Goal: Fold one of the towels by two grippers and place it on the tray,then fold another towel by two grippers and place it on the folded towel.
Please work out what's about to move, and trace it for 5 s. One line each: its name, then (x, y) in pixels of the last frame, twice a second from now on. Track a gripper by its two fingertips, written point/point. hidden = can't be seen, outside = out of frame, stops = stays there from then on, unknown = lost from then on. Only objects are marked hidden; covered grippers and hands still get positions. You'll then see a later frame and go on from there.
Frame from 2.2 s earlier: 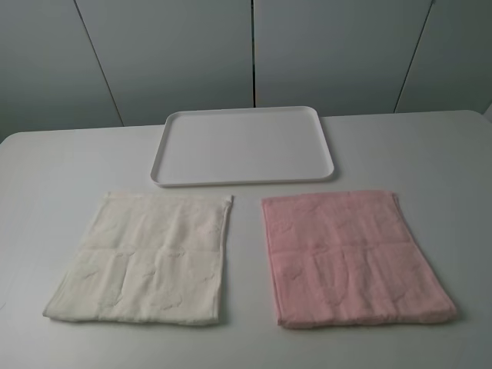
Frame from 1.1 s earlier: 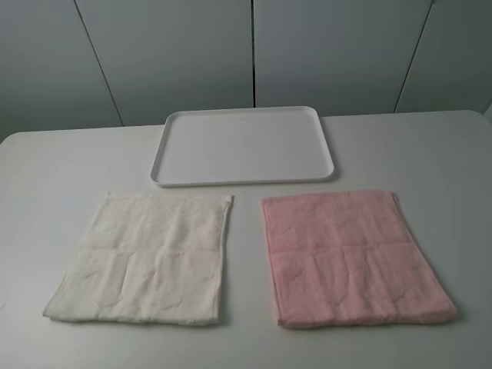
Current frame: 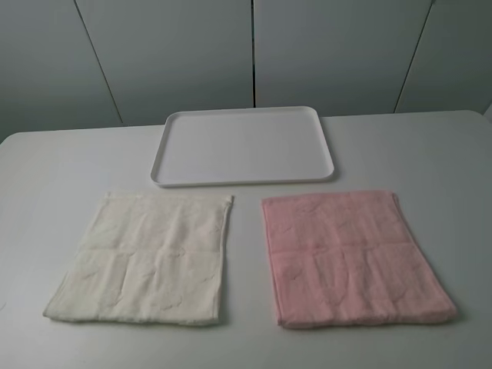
left gripper: outside outside (30, 251)/(29, 200) (34, 304)/(50, 251) (34, 338)/(50, 286) (40, 344)/(55, 293) (38, 350)/(53, 298) stops
right gripper: outside (433, 151)/(490, 96) (288, 195)/(314, 128) (230, 278)/(237, 207) (209, 313)/(211, 258) (208, 327)/(211, 274) (203, 350)/(206, 298) (202, 367)/(206, 317) (208, 361)/(210, 315) (207, 341)/(208, 318) (206, 325)/(207, 319)

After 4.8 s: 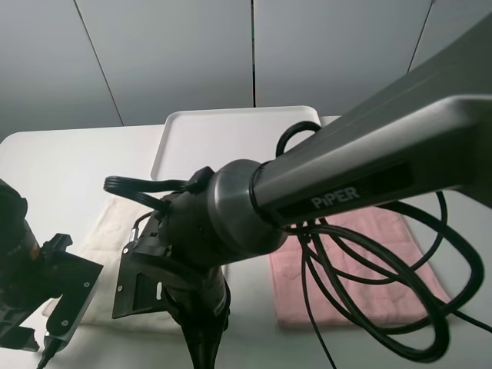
cream towel: (147, 263) (150, 262) (155, 260) (168, 247) (178, 226) (178, 218) (177, 212) (177, 210) (178, 213) stops
left gripper: (38, 350)/(53, 298) (50, 331)/(59, 299) (67, 300)/(69, 294) (90, 268)/(91, 263) (104, 229)/(104, 223) (107, 222)/(107, 207) (110, 217)/(109, 193) (114, 213)/(114, 187) (119, 209)/(120, 189) (124, 206)/(127, 190) (121, 223)/(104, 213)
right gripper: (206, 327)/(207, 320) (205, 323)/(206, 317) (205, 319)/(206, 312) (213, 285)/(214, 279) (224, 241)/(226, 235) (224, 226)/(232, 215) (223, 214)/(237, 198) (223, 212)/(248, 191) (224, 220)/(263, 196) (225, 228)/(278, 200) (224, 232)/(276, 203)

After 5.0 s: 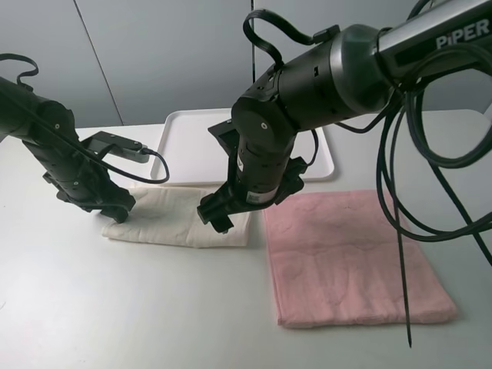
cream towel: (179, 217) (179, 217) (175, 221) (169, 227) (167, 228) (166, 229) (165, 230) (165, 230) (163, 229) (158, 228) (153, 227)
left gripper: (121, 223)/(104, 213) (120, 225)/(101, 214) (114, 233)/(93, 220) (105, 242)/(84, 227) (103, 243)/(82, 229) stops
right gripper: (224, 232)/(276, 203) (222, 229)/(275, 202) (219, 223)/(271, 201) (215, 227)/(262, 210) (210, 229)/(256, 214) (210, 232)/(255, 217) (211, 233)/(255, 219) (214, 235)/(251, 221) (212, 230)/(239, 219) (204, 222)/(222, 214) (195, 214)/(206, 209)

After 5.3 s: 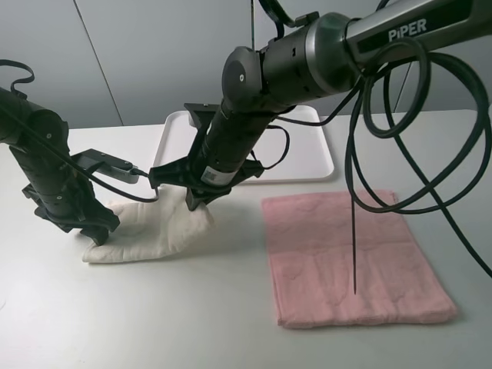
cream towel: (151, 226) (139, 229) (130, 231) (127, 231) (126, 233) (115, 229) stops
left gripper: (100, 245)/(78, 231) (100, 245)/(78, 231) (100, 245)/(78, 231) (100, 245)/(77, 231) (98, 246)/(69, 233) (96, 217)/(60, 205) (91, 188)/(55, 176) (88, 170)/(51, 158) (89, 169)/(51, 157) (90, 169)/(52, 156) (92, 171)/(55, 159)
right gripper: (191, 210)/(197, 207) (161, 216)/(168, 213) (137, 218)/(144, 217) (126, 216)/(133, 217) (123, 215)/(130, 215) (121, 212)/(128, 213) (114, 211)/(131, 218) (102, 207)/(128, 218) (85, 205)/(118, 217) (89, 215)/(124, 225) (114, 215)/(150, 225)

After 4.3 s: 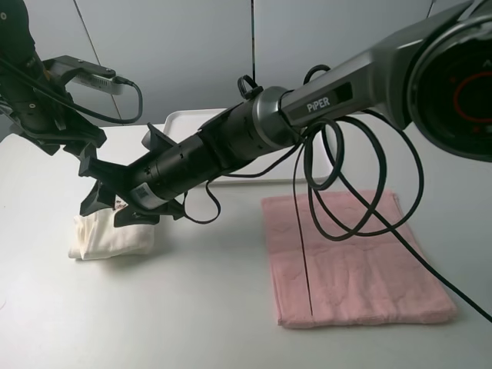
cream towel: (113, 228) (113, 227) (114, 226) (114, 226) (113, 228) (136, 200) (167, 164) (192, 145) (212, 143) (231, 142) (235, 141)
left gripper: (89, 168)/(52, 155) (91, 170)/(54, 158) (94, 173)/(56, 161) (94, 173)/(56, 161) (94, 173)/(56, 161) (93, 173)/(55, 161) (92, 173)/(54, 161) (91, 173)/(54, 161) (91, 174)/(53, 162) (90, 175)/(52, 162) (94, 176)/(57, 164)
right gripper: (81, 214)/(115, 225) (105, 215)/(141, 225) (129, 215)/(167, 224) (121, 217)/(155, 226) (129, 223)/(142, 226) (153, 196)/(159, 197) (180, 159)/(186, 159) (203, 138)/(216, 139) (223, 130)/(249, 134) (244, 123)/(282, 129) (289, 128)/(323, 128)

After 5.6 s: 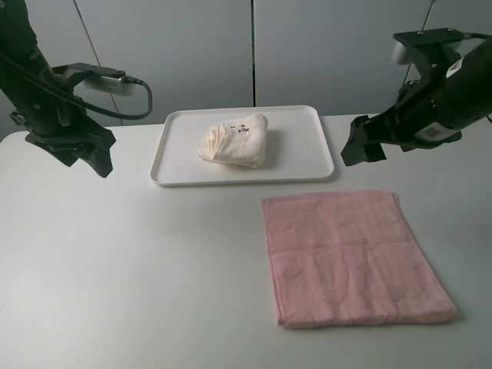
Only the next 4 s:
left gripper: (105, 178)/(69, 167) (180, 233)/(151, 220) (255, 288)/(233, 274) (277, 324)/(258, 303) (295, 353)/(279, 322) (302, 363)/(289, 319) stops
right gripper: (346, 165)/(364, 160) (407, 215)/(424, 176) (468, 266)/(484, 191) (482, 309)/(489, 245) (489, 345)/(490, 287) (479, 357)/(490, 300) (470, 351)/(481, 302) (464, 356)/(470, 307) (458, 362)/(459, 313)

